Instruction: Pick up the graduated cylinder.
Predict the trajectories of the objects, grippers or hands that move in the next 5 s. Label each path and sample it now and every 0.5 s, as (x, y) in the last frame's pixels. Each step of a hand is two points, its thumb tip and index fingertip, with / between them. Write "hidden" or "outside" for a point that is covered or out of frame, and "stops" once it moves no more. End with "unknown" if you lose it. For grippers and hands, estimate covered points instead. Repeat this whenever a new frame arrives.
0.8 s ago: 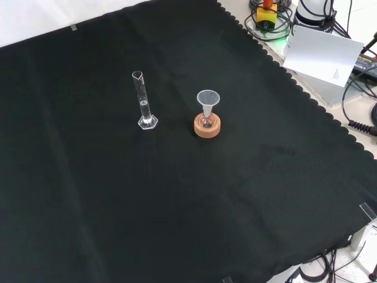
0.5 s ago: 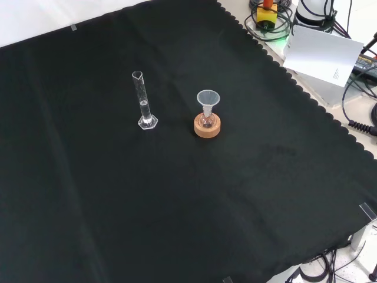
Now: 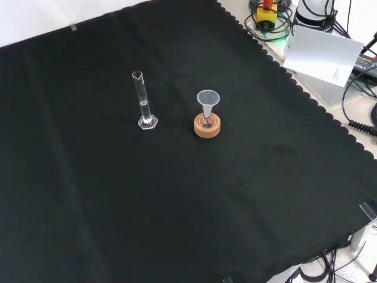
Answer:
five-fingered robot hand: outside outside outside (170, 5)/(133, 0) (165, 18)/(127, 13) (159, 31)/(121, 25) (156, 43)/(118, 38) (156, 60)/(119, 56) (157, 75)/(122, 73) (157, 84)/(122, 82) (155, 88)/(122, 87)

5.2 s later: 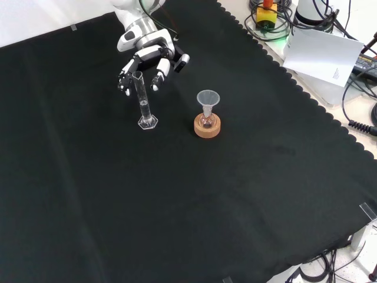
glass graduated cylinder: (143, 101) (143, 101) (143, 101) (143, 101) (144, 100) (144, 100) (144, 98) (143, 95) (142, 91) (143, 83) (150, 76)
five-fingered robot hand: (155, 90)/(122, 88) (158, 93)/(125, 91) (158, 99)/(127, 97) (158, 103)/(129, 101) (157, 104)/(132, 102) (154, 104)/(134, 102) (152, 102)/(134, 100) (151, 99)/(134, 98) (149, 97)/(134, 96) (151, 89)/(137, 90) (158, 83)/(141, 79)

